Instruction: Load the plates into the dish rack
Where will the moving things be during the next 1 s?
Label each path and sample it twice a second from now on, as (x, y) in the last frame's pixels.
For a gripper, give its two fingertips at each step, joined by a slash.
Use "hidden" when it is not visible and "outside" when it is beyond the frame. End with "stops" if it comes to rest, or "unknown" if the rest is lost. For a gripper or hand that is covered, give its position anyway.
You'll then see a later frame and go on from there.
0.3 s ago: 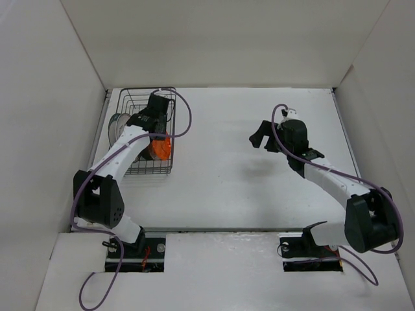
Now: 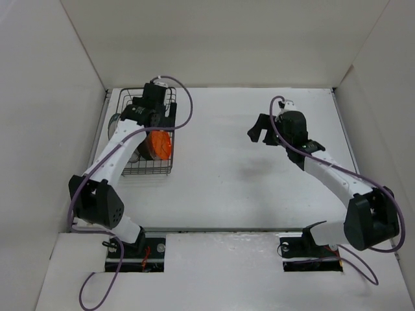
robot's left gripper: (142, 123)/(167, 126) (93, 89)/(129, 87) (56, 118)/(96, 110)
robot's right gripper: (248, 132)/(267, 134) (267, 103)/(293, 103) (319, 104)/(351, 107)

